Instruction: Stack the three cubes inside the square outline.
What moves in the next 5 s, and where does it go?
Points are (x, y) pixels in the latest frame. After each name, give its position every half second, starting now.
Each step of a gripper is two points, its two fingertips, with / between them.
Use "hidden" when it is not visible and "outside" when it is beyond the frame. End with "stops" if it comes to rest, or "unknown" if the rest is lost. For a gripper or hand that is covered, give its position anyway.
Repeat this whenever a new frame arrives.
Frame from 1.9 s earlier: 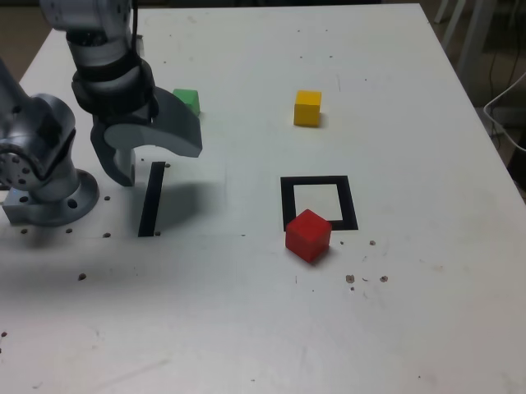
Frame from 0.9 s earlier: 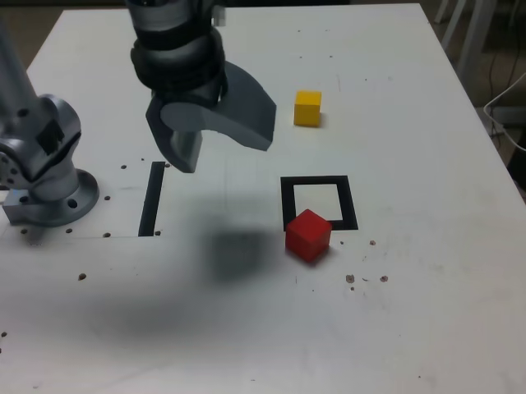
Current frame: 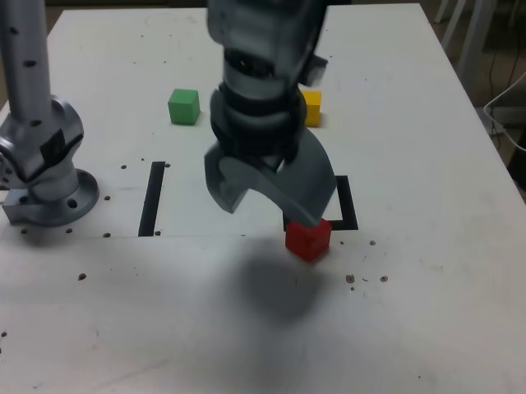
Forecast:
red cube: (308, 236) (308, 236) (308, 236) (304, 235) (297, 229) (299, 209) (305, 176) (314, 183) (314, 188) (315, 190) (316, 194)
gripper: (319, 231)/(244, 197) (325, 250)/(259, 217) (331, 273)/(271, 243) (307, 259)/(275, 243) (300, 257)/(277, 246) (309, 227)/(287, 218) (316, 190)/(293, 186) (327, 205)/(304, 204) (328, 207)/(304, 206) (344, 210)/(304, 208) (363, 209)/(294, 199)

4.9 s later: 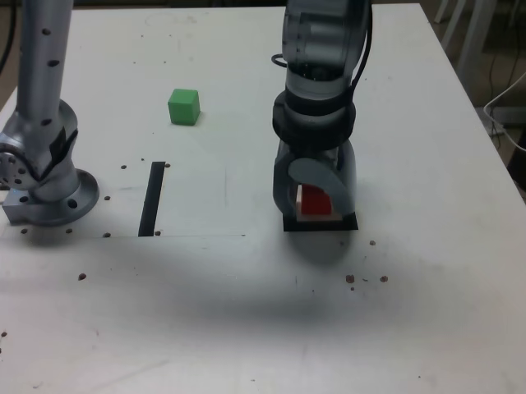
yellow cube: hidden hidden hidden (307, 108) (307, 108) (307, 108) (307, 108) (303, 108) (298, 104) (304, 104) (305, 127)
gripper: (364, 211)/(298, 202) (349, 198)/(275, 183) (330, 152)/(259, 141) (335, 98)/(267, 91) (338, 98)/(278, 88) (334, 112)/(282, 103) (318, 115)/(288, 110) (309, 115)/(291, 113) (302, 111)/(287, 108) (323, 105)/(305, 101) (314, 139)/(295, 135)

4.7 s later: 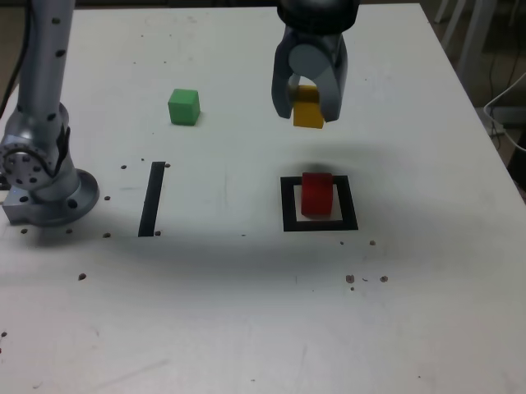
yellow cube: (309, 107) (302, 141) (306, 153) (309, 166) (311, 169) (313, 170) (317, 170) stops
gripper: (318, 115)/(300, 111) (313, 150)/(293, 146) (314, 166)/(294, 162) (321, 178)/(300, 173) (325, 178)/(304, 174) (341, 186)/(301, 179) (379, 182)/(303, 167) (365, 165)/(289, 151) (312, 101)/(237, 87) (266, 79)/(198, 63) (248, 81)/(184, 66)

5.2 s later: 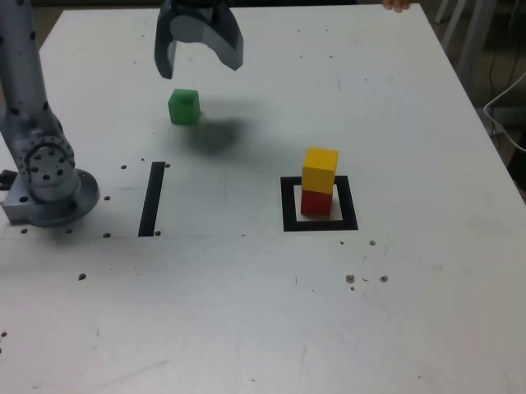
green cube: (184, 107) (184, 107) (185, 107) (186, 107) (195, 102) (206, 95) (217, 88) (251, 75) (281, 78) (298, 100) (315, 124)
gripper: (236, 81)/(173, 68) (223, 103)/(163, 91) (223, 108)/(168, 101) (215, 122)/(171, 115) (191, 119)/(175, 116) (184, 116)/(178, 115) (212, 100)/(204, 100) (253, 78)/(245, 78) (285, 91)/(276, 90) (297, 115)/(288, 113) (314, 138)/(305, 136)

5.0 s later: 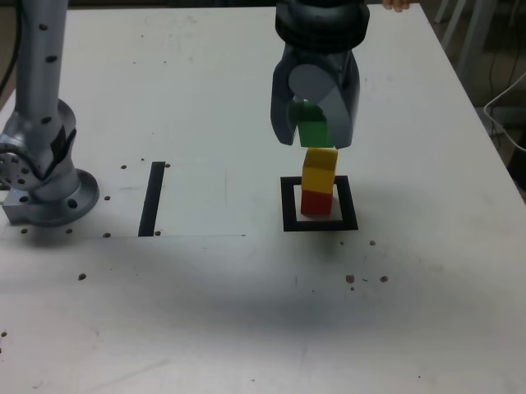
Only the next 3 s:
green cube: (315, 124) (313, 138) (314, 143) stops
gripper: (314, 138)/(305, 136) (309, 150)/(300, 147) (316, 158)/(302, 153) (356, 169)/(297, 151) (362, 163)/(288, 139) (318, 124)/(238, 104) (230, 139)/(155, 118)

